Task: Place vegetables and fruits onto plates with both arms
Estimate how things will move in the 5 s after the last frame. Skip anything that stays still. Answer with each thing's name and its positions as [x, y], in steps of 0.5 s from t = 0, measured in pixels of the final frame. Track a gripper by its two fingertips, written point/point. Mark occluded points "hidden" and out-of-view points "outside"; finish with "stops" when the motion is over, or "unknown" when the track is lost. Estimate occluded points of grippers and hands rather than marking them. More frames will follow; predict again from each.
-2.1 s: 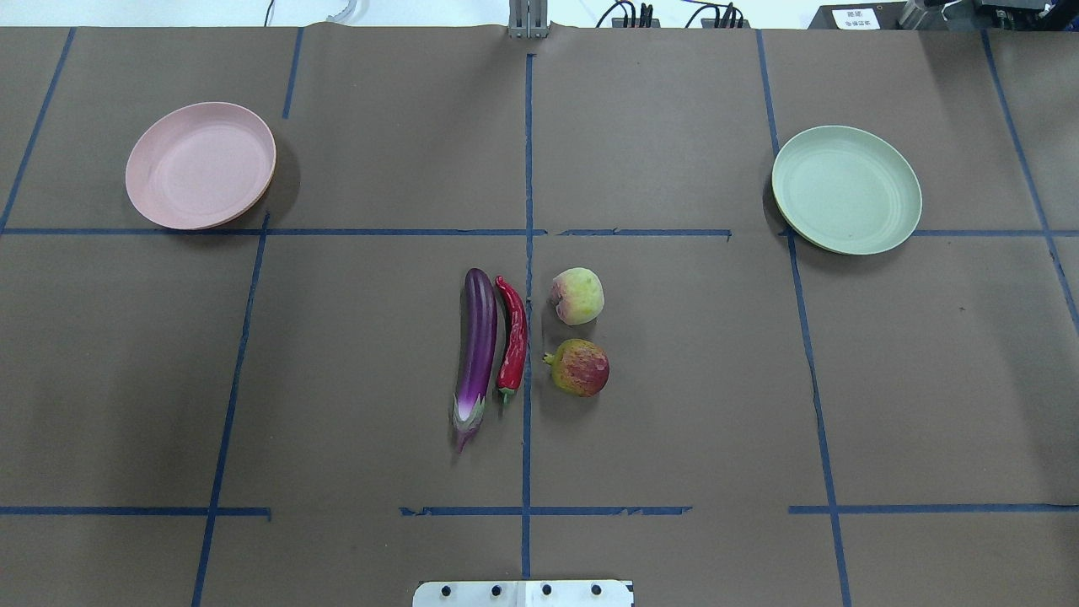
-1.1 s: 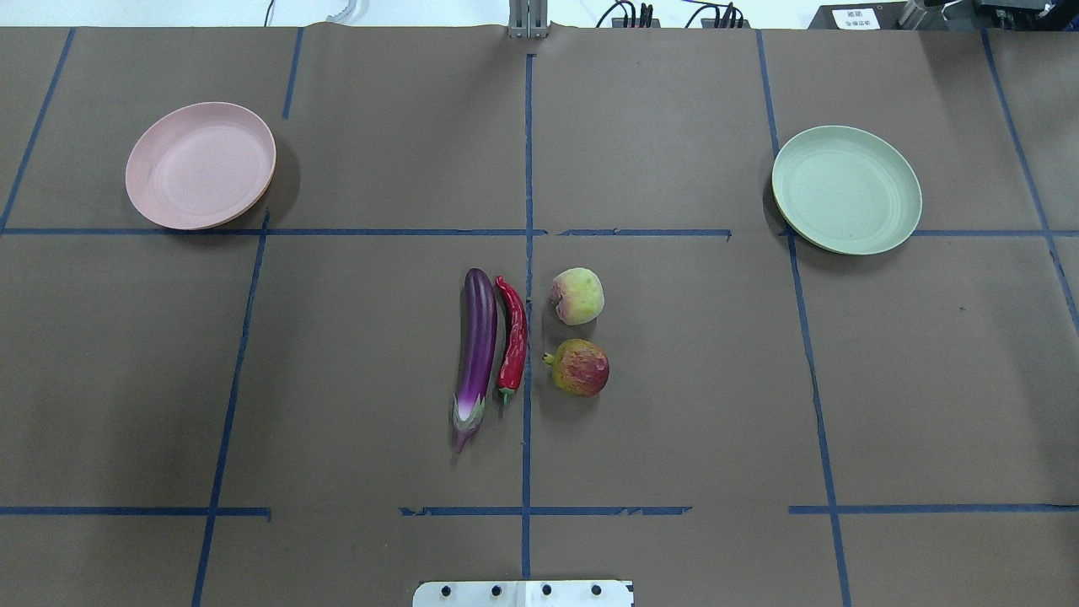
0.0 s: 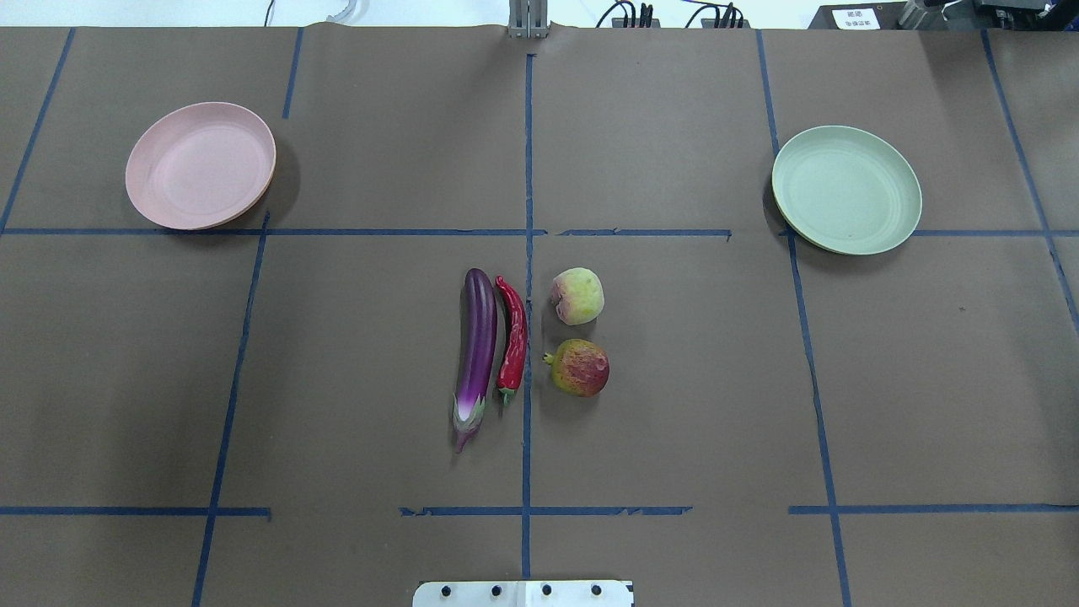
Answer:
red-green pomegranate: [578, 368] [578, 368] [578, 368] [578, 368] [578, 368] [575, 369] [571, 368] [567, 366] [594, 348] [664, 306] [781, 234]
robot's left gripper: outside outside outside outside outside outside outside outside outside outside [25, 224]/[83, 234]
robot's right gripper: outside [1011, 268]/[1062, 264] [812, 258]/[865, 272] [653, 283]/[713, 299] [585, 317]/[650, 331] [566, 357]/[631, 368] [545, 356]/[608, 368] [544, 351]/[601, 363] [548, 336]/[601, 350] [638, 294]/[692, 307] [773, 212]/[827, 219]

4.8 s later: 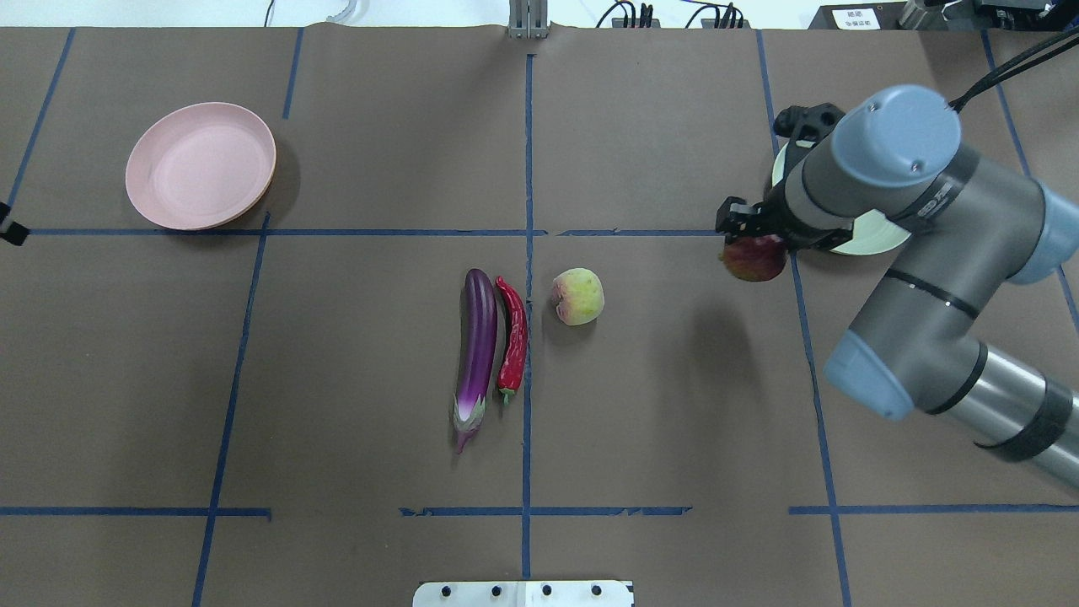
purple eggplant: [475, 354] [475, 354] [475, 354] [475, 354] [475, 354] [474, 351] [426, 262] [340, 168] [290, 132] [259, 128] [227, 135]
pale green-pink peach: [577, 295] [577, 295] [577, 295] [577, 295] [577, 295] [577, 295] [577, 295] [577, 295] [575, 295] [573, 295] [614, 261]
red-green pomegranate: [754, 253] [824, 204] [864, 183] [892, 182] [882, 180] [885, 179] hidden [885, 180] stops
robot's left gripper: outside/[20, 240] [153, 246]/[209, 251] [315, 281]/[372, 292] [406, 317]/[464, 330] [444, 358]/[501, 374] [461, 370]/[488, 376] [438, 291]/[461, 292] [338, 188]/[359, 186] [287, 153]/[307, 153] [251, 149]/[271, 150] [197, 162]/[216, 163]
robot's right gripper: [724, 243]/[778, 252] [831, 176]/[886, 181] [857, 167]/[911, 170] [850, 154]/[912, 161] [843, 139]/[905, 149] [792, 147]/[853, 163] [653, 211]/[710, 241] [568, 267]/[623, 299] [546, 276]/[600, 307] [546, 278]/[597, 307] [576, 240]/[621, 268]

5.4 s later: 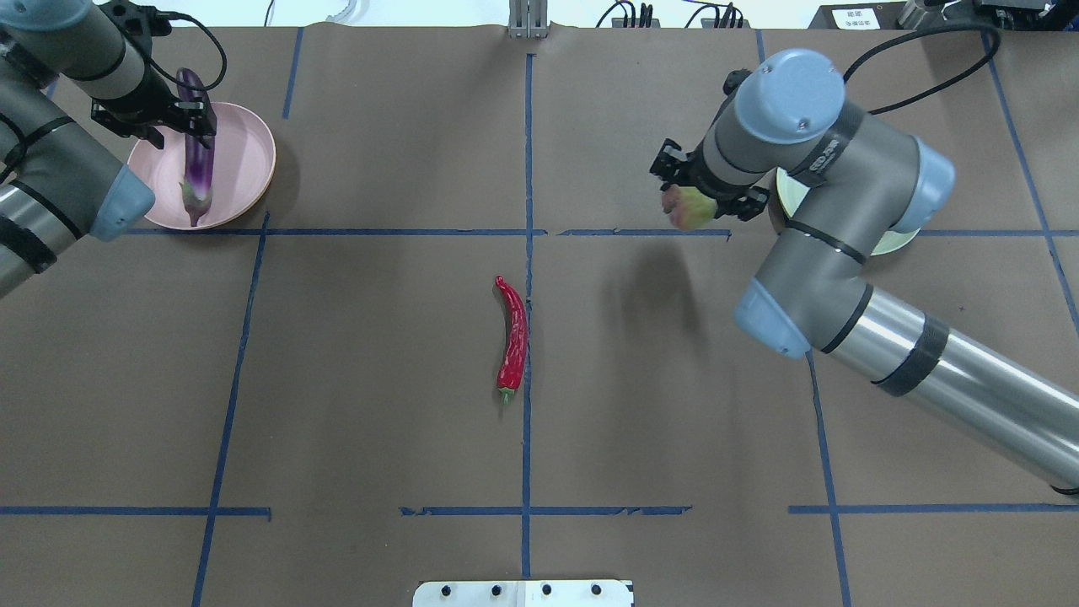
red chili pepper: [513, 339] [513, 339] [513, 339] [513, 339] [513, 339] [508, 335] [432, 271] [356, 208] [281, 145] [243, 119] [235, 134]
pale green-pink peach: [690, 201] [747, 190] [804, 180] [828, 177] stops
robot's left gripper: [175, 149]/[213, 148] [208, 154]/[266, 141] [251, 166]/[308, 149] [384, 224]/[441, 204] [472, 323]/[533, 319] [479, 357]/[531, 365] [508, 361]/[524, 363] [450, 264]/[466, 265] [286, 172]/[302, 169] [231, 131]/[252, 130] [193, 125]/[254, 126]
robot's right gripper: [665, 190]/[711, 215] [783, 159]/[833, 176] [816, 159]/[868, 175] [798, 156]/[858, 175] [777, 148]/[837, 170] [773, 143]/[834, 165] [774, 135]/[835, 158] [816, 121]/[879, 150] [862, 170]/[928, 202] [862, 177]/[928, 208] [879, 196]/[946, 228]

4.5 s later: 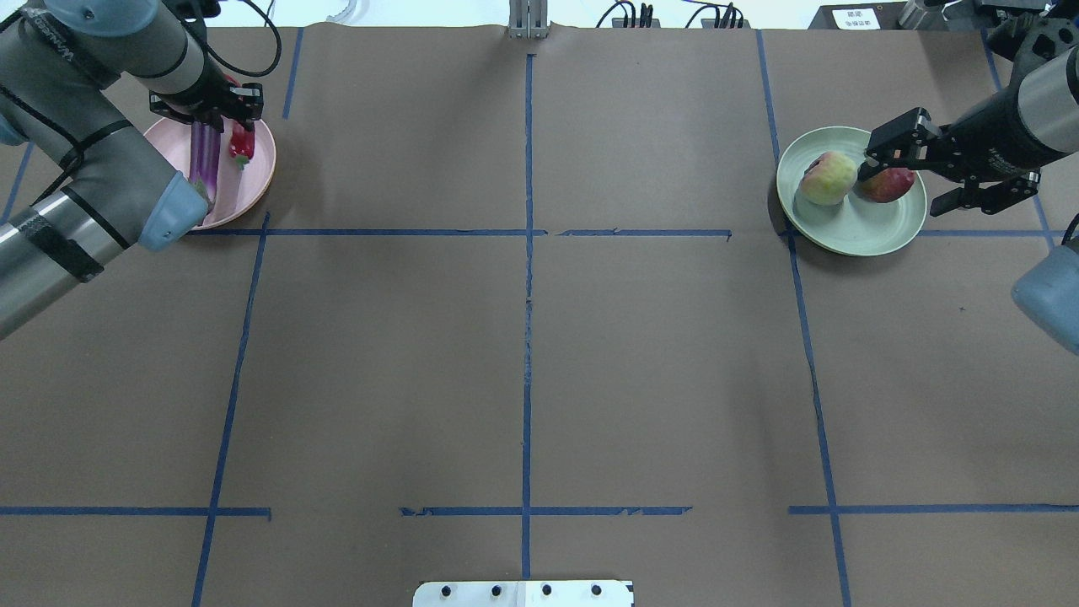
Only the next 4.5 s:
robot's left gripper: [230, 131]/[252, 130] [190, 126]/[252, 127] [50, 114]/[111, 126] outside outside outside outside outside outside outside
robot's right gripper: [862, 177]/[928, 209] [881, 198]/[948, 230] [917, 210]/[986, 227] [1005, 204]/[1073, 208] outside outside outside outside outside outside

